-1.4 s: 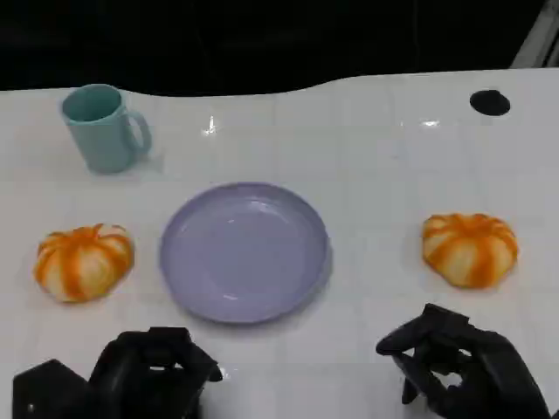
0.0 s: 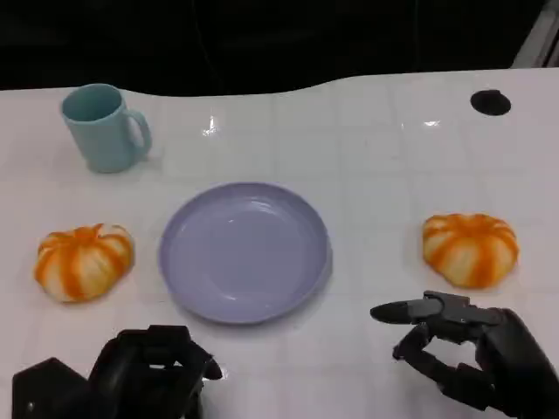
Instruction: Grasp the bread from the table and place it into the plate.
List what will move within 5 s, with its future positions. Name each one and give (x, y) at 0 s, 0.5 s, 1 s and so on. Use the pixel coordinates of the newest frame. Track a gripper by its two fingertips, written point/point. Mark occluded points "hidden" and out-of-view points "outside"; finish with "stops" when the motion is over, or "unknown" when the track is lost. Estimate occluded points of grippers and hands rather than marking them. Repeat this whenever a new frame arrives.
orange-striped bread roll: (470, 250) (470, 250) (470, 250) (470, 250) (470, 250) (469, 243) (467, 243) (451, 241) (392, 229) (316, 223) (270, 227)
right gripper: (396, 349)/(370, 312) (413, 334)/(390, 267) (437, 306)/(414, 215) (443, 302)/(423, 213) (448, 298)/(431, 212) (448, 285)/(436, 212) (444, 280)/(435, 228) (429, 278)/(421, 235) (376, 266)/(365, 227) (307, 261)/(290, 226) (265, 269)/(241, 231)

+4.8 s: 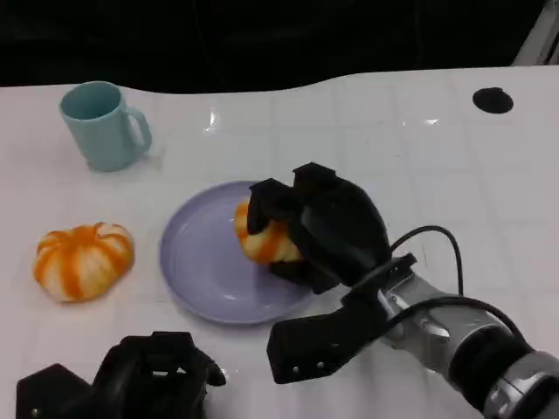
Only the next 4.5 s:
orange-striped bread roll: (276, 228) (260, 227) (261, 243) stops
right gripper: (270, 267)/(250, 232) (258, 271)/(227, 229) (236, 274)/(205, 208) (248, 286)/(216, 215) (291, 300)/(263, 248) (334, 317)/(310, 284) (376, 341)/(351, 328) (403, 354)/(379, 353) (408, 350)/(384, 348) (408, 348)/(385, 347)

